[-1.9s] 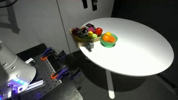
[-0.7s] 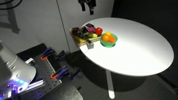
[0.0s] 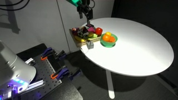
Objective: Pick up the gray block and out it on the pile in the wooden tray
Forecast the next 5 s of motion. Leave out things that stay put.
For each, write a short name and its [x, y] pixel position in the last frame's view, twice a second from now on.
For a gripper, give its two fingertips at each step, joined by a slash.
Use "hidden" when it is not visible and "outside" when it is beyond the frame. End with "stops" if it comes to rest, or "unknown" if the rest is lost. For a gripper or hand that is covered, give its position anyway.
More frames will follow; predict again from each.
gripper: [88, 24]/[81, 19] [87, 31]/[81, 26] [90, 35]/[82, 31] [94, 35]/[85, 32] [94, 35]/[85, 32] [92, 41]/[84, 37] [92, 45]/[84, 41] [92, 47]/[84, 44] stops

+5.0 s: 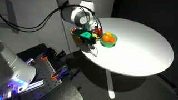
gray block: [90, 45] [90, 45] [91, 45] [92, 45] [93, 44] [94, 40] [95, 36] [96, 34] [96, 33] [94, 30] [91, 26]
gripper: [91, 47]/[84, 44] [91, 46]/[84, 43] [93, 46]/[86, 43] [93, 46]/[89, 44] [94, 45]/[91, 44] [95, 42]/[92, 40] [97, 36]/[94, 34] [98, 35]/[95, 33] [98, 35]/[94, 33] [97, 30]/[93, 28] [94, 25]/[90, 23]

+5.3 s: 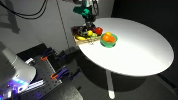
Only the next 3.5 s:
gray block: [89, 24] [88, 27] [88, 28] stops
gripper: [91, 24]/[88, 23] [89, 27]/[85, 25] [90, 28]/[85, 25] [91, 26]/[84, 24] [92, 23]/[85, 20] [89, 22]/[82, 20] [87, 20]/[78, 18] [84, 16]/[75, 12]

